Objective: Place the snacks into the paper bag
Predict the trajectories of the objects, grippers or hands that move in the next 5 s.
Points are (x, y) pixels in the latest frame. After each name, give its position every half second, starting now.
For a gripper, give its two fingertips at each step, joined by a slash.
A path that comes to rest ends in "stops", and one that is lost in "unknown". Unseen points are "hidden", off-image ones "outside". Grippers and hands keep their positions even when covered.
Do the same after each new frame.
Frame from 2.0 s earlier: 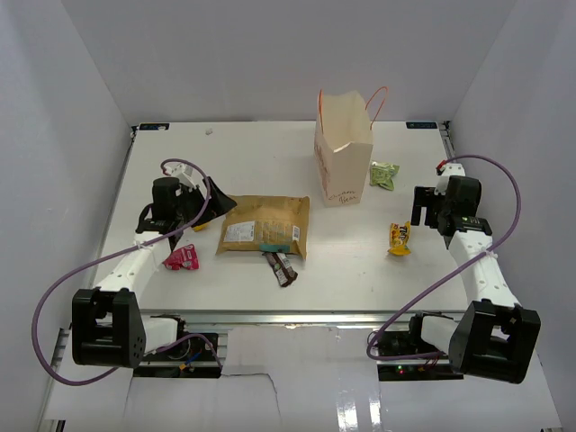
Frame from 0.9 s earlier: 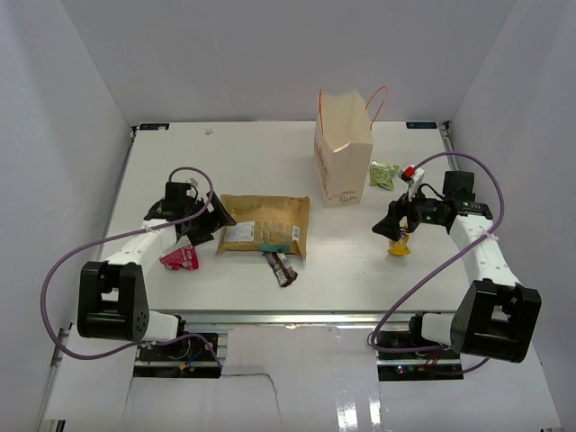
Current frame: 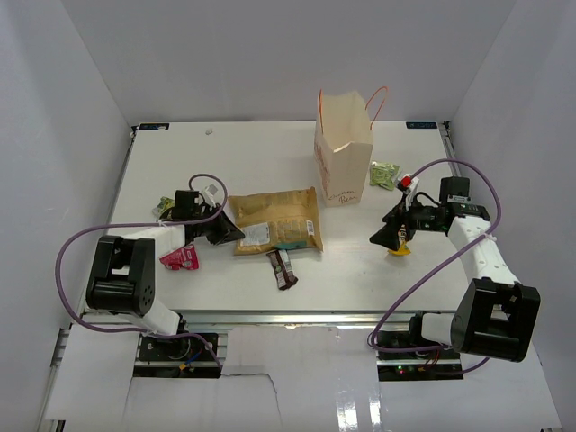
large brown snack pouch: (276, 221) (274, 212) (271, 203) (263, 192) (258, 164) (263, 124) (302, 65) (328, 62) (328, 51) (333, 50) (338, 65)
robot's left gripper: (244, 236)/(244, 236) (244, 216)/(244, 216) (246, 202)/(246, 202) (245, 182)/(245, 182) (240, 146)/(240, 146) (247, 87)/(247, 87) (281, 21)/(281, 21) (306, 20)/(306, 20) (303, 6)/(303, 6) (305, 1)/(305, 1) (322, 27)/(322, 26)
robot's right gripper: (370, 238)/(382, 220) (358, 246)/(366, 226) (310, 230)/(320, 202) (298, 196)/(313, 168) (334, 197)/(348, 170) (359, 189)/(377, 165) (367, 199)/(386, 178) (366, 206)/(384, 186) (364, 209)/(381, 188) (363, 211)/(380, 192) (362, 214)/(378, 195)

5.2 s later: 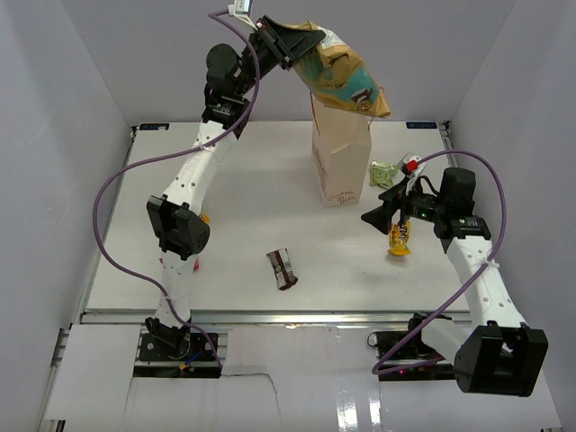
large brown snack pouch: (339, 72) (338, 89) (332, 101) (326, 116) (318, 130) (315, 152) (320, 150) (327, 145) (337, 139) stops
paper bag with orange handles: (341, 149) (340, 150) (339, 151) (335, 151) (326, 150) (321, 151) (327, 150) (334, 148) (343, 144) stops
robot's left gripper: (324, 32)/(324, 32) (326, 51)/(326, 51) (323, 64)/(323, 64) (322, 79)/(322, 79) (324, 97)/(331, 95) (322, 93)/(334, 90) (327, 103)/(339, 99) (333, 98)/(344, 92) (333, 86)/(345, 78) (315, 58)/(332, 52) (244, 164)/(268, 162)
robot's right gripper: (362, 215)/(378, 196) (362, 215)/(378, 197) (362, 215)/(378, 197) (361, 218)/(378, 200) (363, 218)/(381, 201) (369, 219)/(391, 206) (375, 209)/(400, 201) (375, 205)/(400, 198) (371, 195)/(394, 186) (385, 205)/(413, 205) (387, 241)/(410, 243)

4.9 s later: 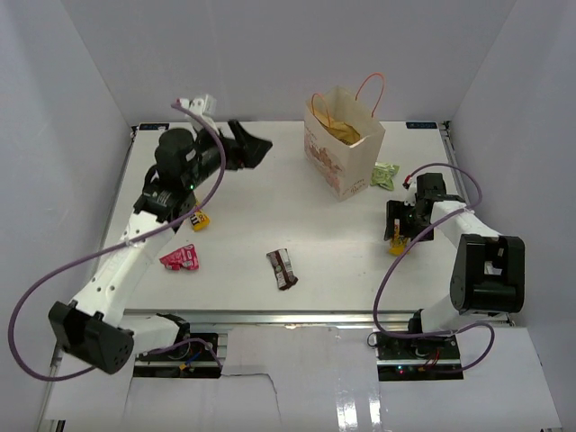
yellow candy packet: (400, 239) (399, 228) (383, 168) hidden hidden hidden hidden hidden hidden hidden hidden
dark brown snack bar: (282, 269) (282, 269) (282, 269) (282, 269) (282, 269) (284, 269) (288, 267) (302, 250) (314, 235) (320, 219) (335, 160)
robot's left gripper: (245, 141)/(270, 141) (241, 231)/(261, 222) (245, 246)/(265, 235) (246, 256)/(264, 244) (251, 266)/(271, 254) (268, 271)/(290, 261) (286, 263)/(290, 262) (311, 237)/(313, 236) (320, 226)/(323, 223) (305, 218)/(320, 207) (258, 177)/(281, 170)
robot's right gripper: (386, 239)/(412, 241) (396, 241)/(401, 242) (383, 163)/(387, 160) (345, 94)/(349, 90) (339, 107)/(361, 87) (368, 206)/(386, 189) (350, 250)/(360, 234) (313, 254)/(327, 244) (313, 241)/(321, 237) (318, 232)/(320, 230) (347, 122)/(349, 119)

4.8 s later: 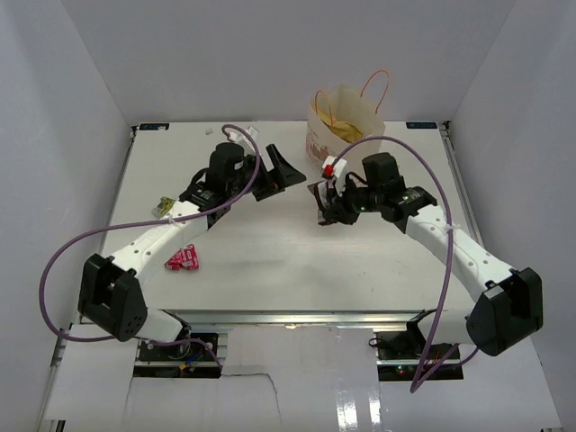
dark brown snack bar: (324, 203) (346, 117) hidden hidden hidden hidden hidden hidden hidden hidden hidden
yellow candy packet: hidden (195, 212) hidden hidden (199, 209) (214, 209) (270, 220) (308, 227) (310, 225) (330, 163) (348, 93)
robot's left gripper: (285, 188)/(305, 178) (244, 194)/(268, 186) (236, 209)/(261, 200) (205, 218)/(225, 205) (190, 211)/(207, 203) (203, 211)/(206, 210) (288, 225)/(290, 224) (310, 233)/(312, 233) (311, 230)/(316, 230) (294, 212)/(309, 217) (242, 214)/(266, 211)
robot's right gripper: (324, 213)/(325, 211) (356, 80)/(358, 78) (347, 110)/(359, 99) (368, 125)/(386, 107) (361, 223)/(373, 208) (357, 227)/(365, 211) (326, 218)/(338, 211) (306, 208)/(319, 212) (309, 213)/(311, 214) (326, 162)/(326, 162) (356, 53)/(357, 52)

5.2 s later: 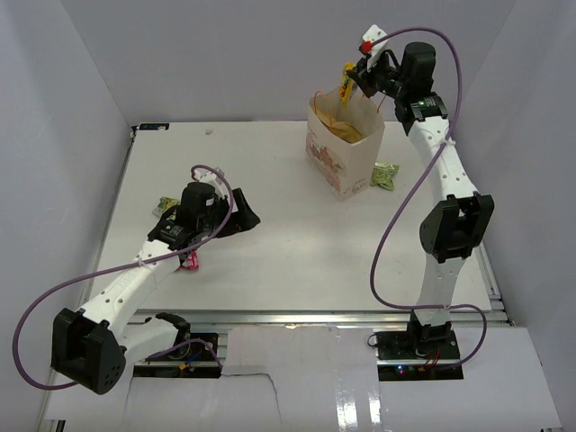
yellow candy packet: (347, 85) (343, 115) stops
red snack packet: (181, 258) (181, 258) (181, 258) (185, 255) (196, 248) (254, 230) (295, 227) (299, 224) (309, 175) (351, 74) (357, 122)
robot's left gripper: (234, 226)/(259, 219) (210, 242)/(230, 222) (186, 262)/(197, 240) (178, 266)/(186, 250) (187, 255)/(187, 255) (250, 229)/(250, 229) (294, 230)/(294, 230) (296, 229)/(298, 228) (260, 197)/(281, 195) (215, 204)/(241, 197) (205, 213)/(231, 204)
robot's right gripper: (349, 71)/(350, 70) (347, 97)/(364, 78) (358, 186)/(370, 168) (356, 206)/(367, 189) (355, 209)/(364, 191) (329, 243)/(331, 225) (304, 235)/(319, 230) (302, 230)/(303, 230) (314, 194)/(314, 193) (361, 77)/(362, 76) (362, 112)/(368, 106)

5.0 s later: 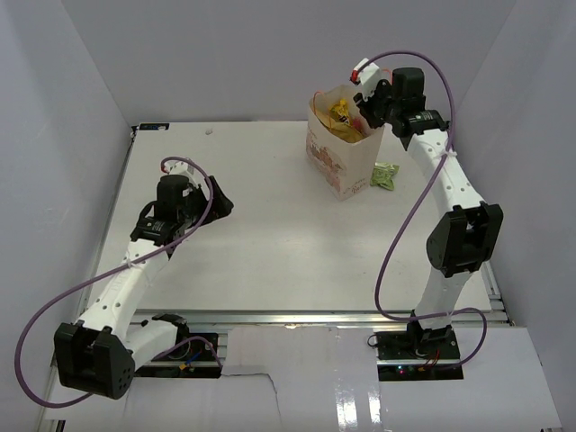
light green snack packet: (383, 175) (383, 175) (383, 175) (383, 175) (387, 175) (412, 111) (379, 96) hidden hidden hidden hidden
robot's left gripper: (205, 213)/(231, 204) (207, 219)/(232, 208) (214, 222)/(237, 211) (216, 226)/(238, 213) (216, 226)/(239, 214) (216, 226)/(238, 214) (215, 227)/(237, 215) (207, 234)/(228, 218) (173, 225)/(188, 206) (159, 211)/(174, 196) (165, 209)/(166, 208)
robot's right gripper: (361, 112)/(368, 106) (413, 115)/(426, 111) (388, 174)/(404, 180) (381, 175)/(394, 180) (387, 175)/(387, 175) (419, 117)/(420, 117) (366, 84)/(367, 84) (360, 110)/(378, 99) (344, 159)/(361, 134) (342, 230)/(350, 207) (339, 234)/(345, 211)

